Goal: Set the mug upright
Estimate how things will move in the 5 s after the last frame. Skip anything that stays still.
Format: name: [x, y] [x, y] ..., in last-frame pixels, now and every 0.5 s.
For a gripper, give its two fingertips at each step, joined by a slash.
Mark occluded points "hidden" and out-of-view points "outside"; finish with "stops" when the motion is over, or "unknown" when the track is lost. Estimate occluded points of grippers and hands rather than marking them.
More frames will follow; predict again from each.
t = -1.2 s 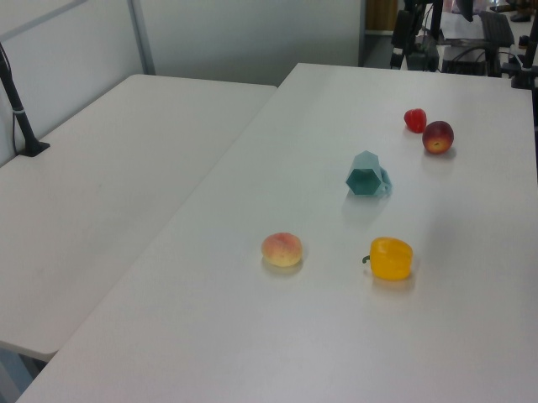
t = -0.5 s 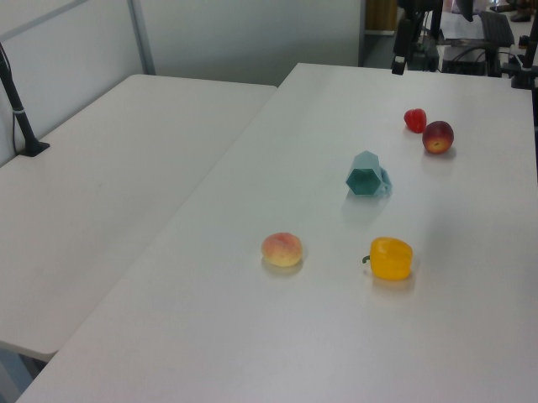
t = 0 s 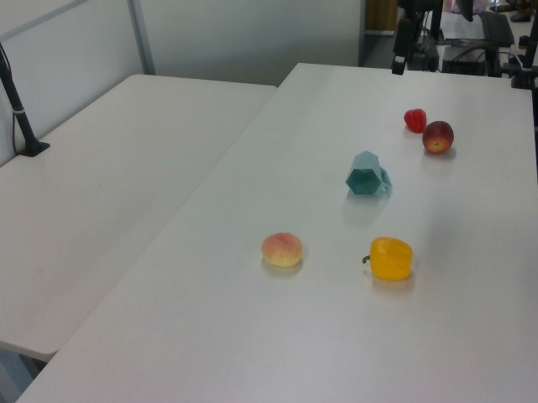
gripper: [406, 62]/[398, 74] [406, 62]/[398, 74] [412, 51]/[408, 63] [409, 60]/[405, 76] [384, 90]/[375, 115] [372, 118]/[360, 148] [373, 144]/[362, 176] [376, 147]/[366, 181] [377, 146]/[368, 179] [378, 151]/[372, 180] [376, 154]/[373, 166]

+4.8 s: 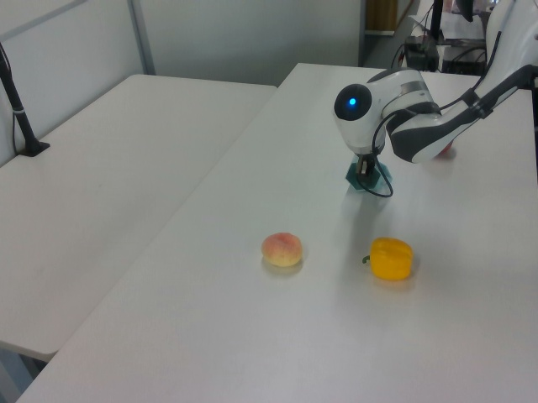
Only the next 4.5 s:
teal hexagonal mug: [367, 171] [367, 166] [356, 146] [346, 139] [338, 157] stops
gripper: [376, 154]/[373, 168] [370, 156]/[369, 159] [358, 139]/[357, 141] [349, 137]/[347, 138] [341, 153]/[340, 154] [342, 154]/[337, 159] [339, 129]/[329, 138] [382, 62]/[366, 71] [419, 39]/[405, 48] [406, 47]/[395, 59]

